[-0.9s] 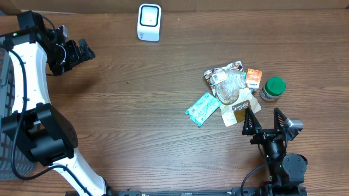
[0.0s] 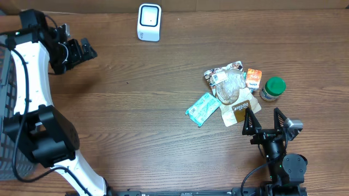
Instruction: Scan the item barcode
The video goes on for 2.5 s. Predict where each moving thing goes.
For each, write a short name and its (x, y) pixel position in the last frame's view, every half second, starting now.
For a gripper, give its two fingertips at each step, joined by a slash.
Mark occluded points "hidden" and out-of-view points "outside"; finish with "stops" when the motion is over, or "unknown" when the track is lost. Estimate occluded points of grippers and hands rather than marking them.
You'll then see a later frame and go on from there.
robot's left gripper: (75, 65)/(97, 54) (93, 103)/(121, 99) (86, 101)/(119, 105) (90, 108)/(121, 114) (94, 111)/(123, 118) (94, 111)/(123, 118)

